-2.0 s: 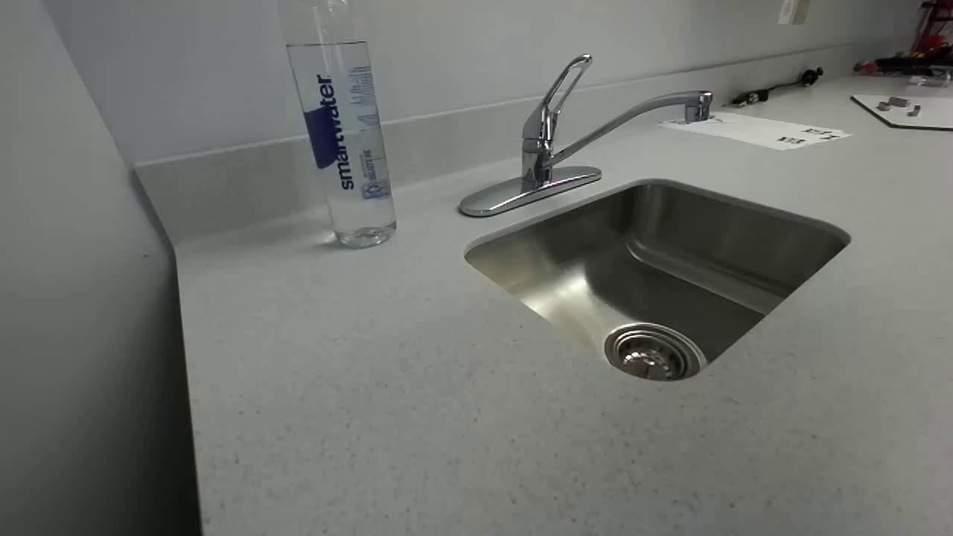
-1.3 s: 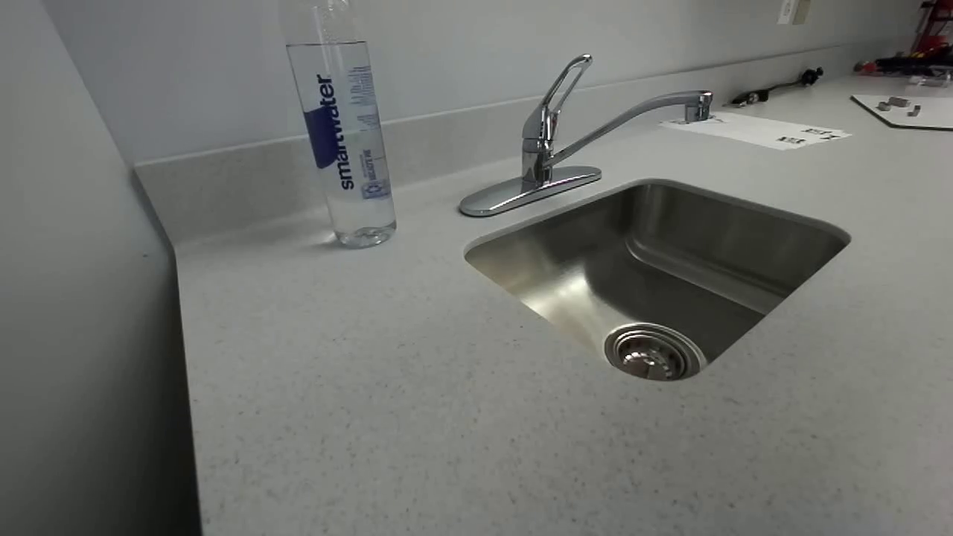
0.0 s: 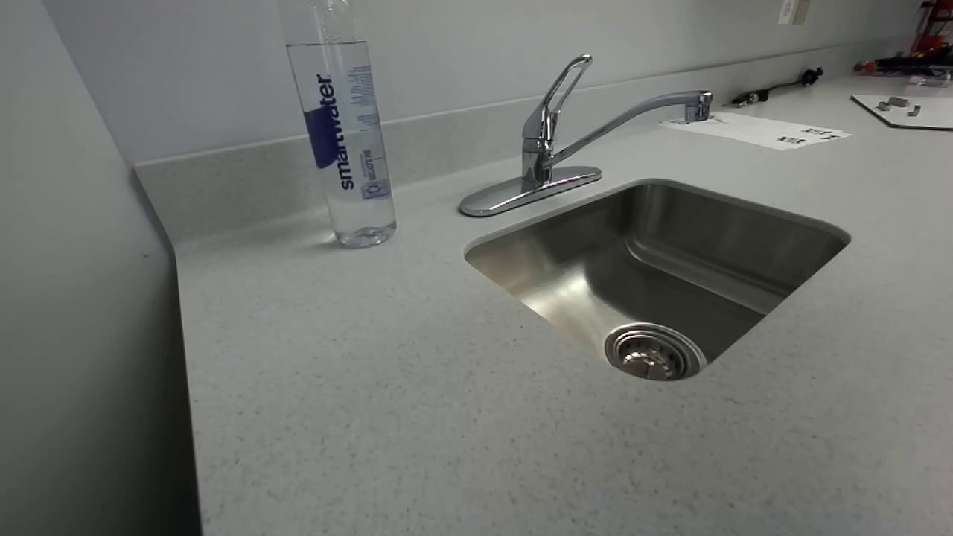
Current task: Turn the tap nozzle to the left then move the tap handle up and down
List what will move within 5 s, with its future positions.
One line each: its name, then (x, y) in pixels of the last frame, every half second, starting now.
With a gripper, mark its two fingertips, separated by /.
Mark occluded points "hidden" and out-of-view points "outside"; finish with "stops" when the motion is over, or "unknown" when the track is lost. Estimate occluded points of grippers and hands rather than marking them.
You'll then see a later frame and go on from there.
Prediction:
gripper: outside outside outside outside outside outside outside (782, 24)/(758, 35) (728, 68)/(704, 84) (704, 99)/(679, 116) (685, 100)/(661, 118)

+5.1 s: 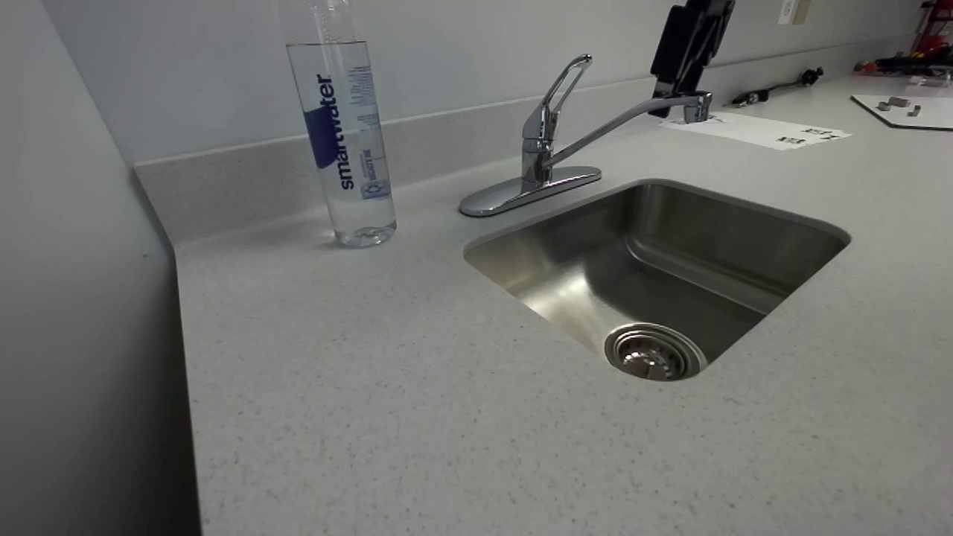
chrome tap nozzle: (630, 122) (608, 125) (587, 128) (557, 133) (539, 135) (528, 135) (522, 135) stops
gripper: (682, 99)/(658, 117) (675, 101)/(651, 119) (647, 111)/(619, 130) (621, 111)/(588, 130) (603, 106)/(568, 126) (561, 101)/(518, 126) (501, 67)/(441, 87) (492, 44)/(429, 60) outside/(511, 7) outside outside/(556, 8)

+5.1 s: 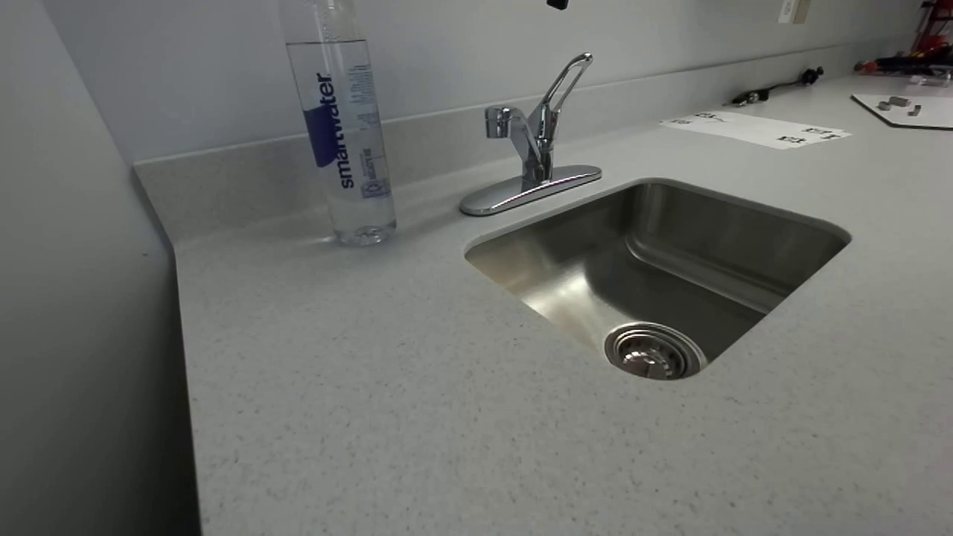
gripper: outside/(557, 8) outside/(553, 2) (588, 24)/(545, 39) (568, 62)/(525, 82) (563, 62)/(520, 81) (560, 47)/(517, 65) (566, 67)/(525, 87) (585, 85)/(545, 107) (591, 95)/(560, 121) (589, 94)/(566, 124) (583, 80)/(556, 115)

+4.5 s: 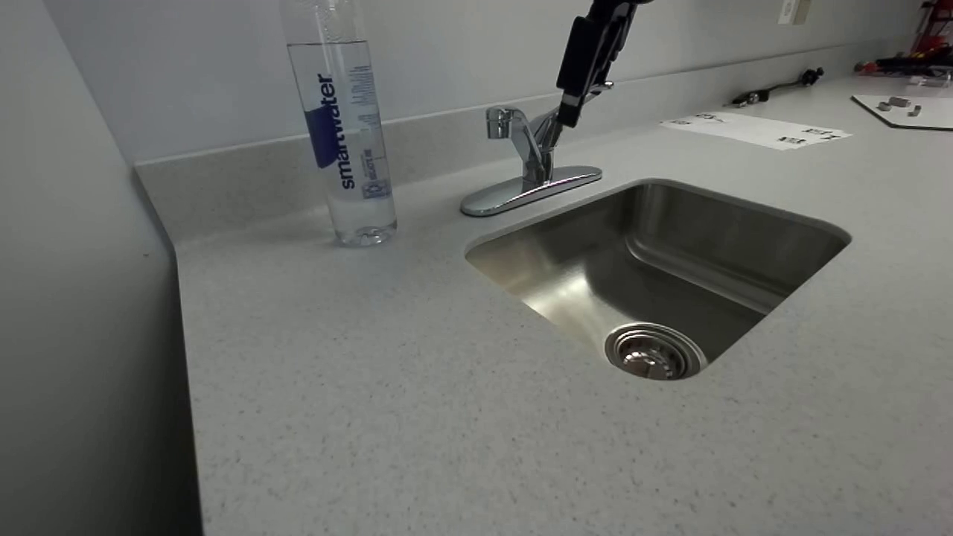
gripper: (590, 94)/(566, 124) (583, 81)/(556, 115) (582, 64)/(550, 102) (566, 58)/(542, 79) (573, 70)/(572, 71) (581, 90)/(580, 90) (581, 96)/(581, 96) (585, 95)/(585, 95) (588, 88)/(587, 88) (583, 60)/(583, 60) outside

